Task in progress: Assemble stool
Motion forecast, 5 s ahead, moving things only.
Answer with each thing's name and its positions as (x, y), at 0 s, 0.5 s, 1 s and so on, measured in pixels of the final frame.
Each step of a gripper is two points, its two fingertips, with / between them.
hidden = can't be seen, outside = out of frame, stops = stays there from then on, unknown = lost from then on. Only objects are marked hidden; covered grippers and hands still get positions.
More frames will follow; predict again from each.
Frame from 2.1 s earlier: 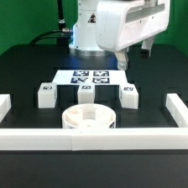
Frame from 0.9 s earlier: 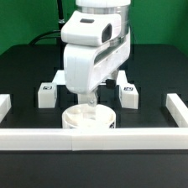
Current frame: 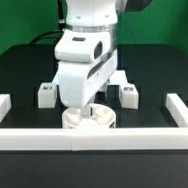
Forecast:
round white stool seat: (89, 120) (88, 120) (87, 120) (86, 120) (96, 120) (121, 119) (144, 119) (150, 119) stops
gripper: (88, 114)/(99, 100) (88, 121)/(100, 106) (92, 116)/(96, 110) (94, 113)/(94, 113) (99, 113)/(99, 112) (127, 112)/(127, 111) (149, 111)/(149, 111) (154, 112)/(154, 112) (152, 112)/(155, 104) (145, 98)/(152, 86) (121, 93)/(131, 81)

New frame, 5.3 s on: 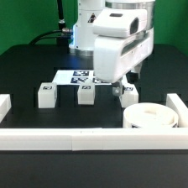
gripper: (120, 93)/(132, 82) (110, 92)/(140, 87) (114, 90)/(146, 89) (115, 90)/(146, 91) (111, 88)/(141, 89) (111, 91)/(140, 91) (115, 92)/(145, 91) (119, 98)/(143, 97) (124, 91)/(139, 90) (126, 78)/(141, 76) (129, 76)/(145, 74)

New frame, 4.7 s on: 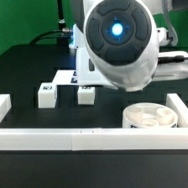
round white stool seat: (150, 119) (150, 119) (150, 119) (150, 119) (150, 119) (150, 119) (150, 119) (149, 119) (149, 119) (151, 119) (154, 118)
white stool leg: hidden (141, 71) (144, 78) (155, 81) (154, 81) (154, 86) (153, 90) (150, 93) (147, 96) (155, 98) (161, 101)
gripper: (126, 80)/(142, 79) (130, 66)/(148, 63) (130, 73)/(148, 70) (147, 68)/(166, 66) (142, 69)/(161, 67) (144, 76)/(162, 75) (144, 77)/(162, 76) (146, 79)/(164, 79) (139, 82)/(157, 82) (138, 87)/(156, 87) (152, 87)/(169, 87)

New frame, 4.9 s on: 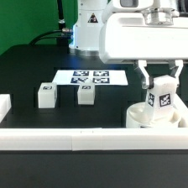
white stool leg: (160, 100) (163, 102) (166, 104) (166, 104) (166, 105) (166, 105) (166, 105) (166, 105) (167, 105) (165, 105) (163, 105)
gripper: (152, 87)/(169, 87) (155, 84)/(186, 83) (157, 78)/outside (162, 83)/outside (167, 83)/outside (164, 83)/(180, 71) (168, 87)/(167, 72) (169, 98)/(165, 80) (164, 94)/(162, 85) (155, 94)/(162, 86) (150, 92)/(168, 89)

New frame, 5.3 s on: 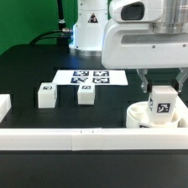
white stool leg: (162, 106) (162, 105) (165, 105) stops
gripper: (151, 91)/(171, 90) (154, 89)/(174, 92) (166, 89)/(179, 95) (173, 89)/(176, 96) (173, 78)/(183, 89) (161, 79)/outside (157, 78)/outside (160, 82)/outside (163, 85)/(184, 75) (166, 95)/(168, 82) (165, 104)/(161, 89)

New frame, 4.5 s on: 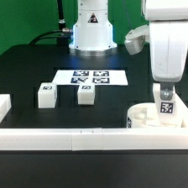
round white stool seat: (155, 120) (155, 120) (155, 120) (155, 120) (155, 120) (155, 119) (155, 119) (154, 119) (153, 117) (152, 115) (152, 115)
white stool leg: (166, 105) (166, 105) (166, 105) (167, 105) (170, 105) (171, 105) (174, 104) (177, 104) (175, 103) (172, 103) (172, 103)
gripper: (166, 95)/(168, 82) (165, 104)/(161, 89) (163, 100)/(162, 93) (159, 99)/(169, 93) (160, 96)/(179, 95) (162, 94)/(182, 96) (173, 93)/(186, 97) (183, 92)/(186, 98) (185, 94)/(177, 99) (185, 94)/(174, 98) (175, 72)/(159, 76)

